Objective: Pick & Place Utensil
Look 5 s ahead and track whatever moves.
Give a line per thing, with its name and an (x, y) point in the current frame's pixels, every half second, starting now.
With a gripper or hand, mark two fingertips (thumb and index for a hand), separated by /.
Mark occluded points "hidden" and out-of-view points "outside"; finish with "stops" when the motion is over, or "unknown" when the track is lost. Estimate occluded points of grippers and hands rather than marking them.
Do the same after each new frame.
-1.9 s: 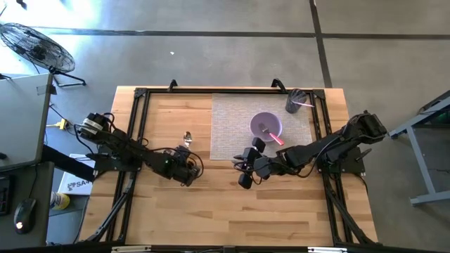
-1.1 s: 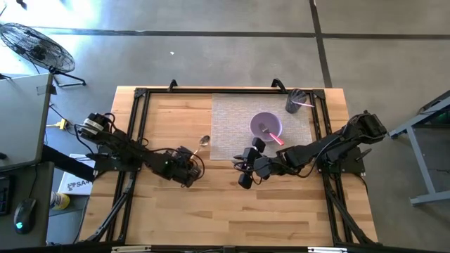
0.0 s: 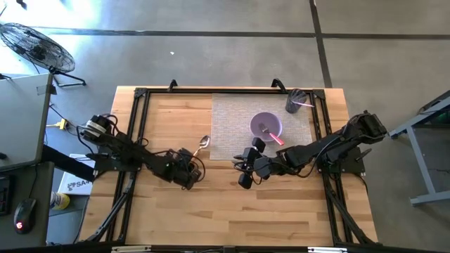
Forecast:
metal spoon with wooden handle: (199, 149) (200, 150) (207, 151) (216, 150) (235, 140) (254, 131) (264, 124) (267, 122) (260, 128) stops
robot's left gripper: (190, 159)/(194, 162) (191, 160)/(193, 161) (193, 160)/(195, 162) (204, 160)/(205, 163) (220, 146)/(222, 149) (239, 135)/(240, 138) (251, 129)/(252, 131) (252, 127)/(254, 129) (252, 126)/(255, 130) (249, 121)/(252, 127) (225, 122)/(227, 125)
robot's right gripper: (233, 161)/(234, 158) (233, 161)/(234, 158) (232, 163)/(234, 160) (235, 169)/(236, 166) (254, 187)/(255, 184) (260, 198)/(261, 195) (264, 202)/(265, 198) (263, 200)/(264, 197) (263, 199)/(263, 196) (263, 198)/(264, 195) (257, 192)/(257, 189)

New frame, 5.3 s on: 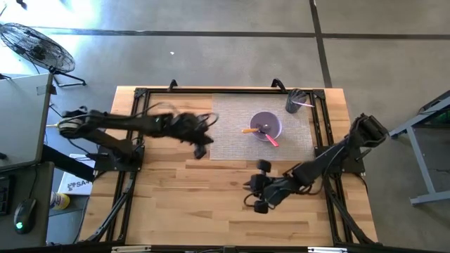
robot's left gripper: (214, 140)/(214, 140) (196, 153)/(196, 153) (194, 153)/(194, 153) (196, 151)/(196, 151) (190, 150)/(190, 151) (178, 150)/(178, 150) (175, 148)/(175, 148) (176, 148)/(176, 148) (178, 147)/(178, 147) stops
robot's right gripper: (244, 189)/(245, 186) (233, 184)/(233, 184) (250, 158)/(250, 158) (271, 143)/(271, 143) (279, 150)/(279, 149) (277, 147)/(277, 146) (300, 147)/(300, 146) (288, 151)/(288, 151) (284, 138)/(284, 137) stops

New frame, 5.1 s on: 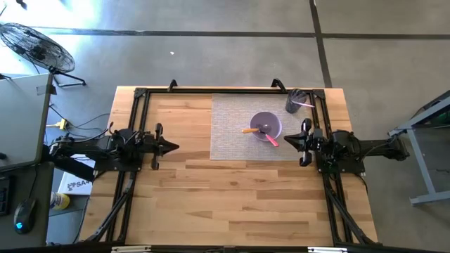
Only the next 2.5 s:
human hand: outside outside outside outside (30, 227)/(12, 211) (36, 223)/(22, 209)

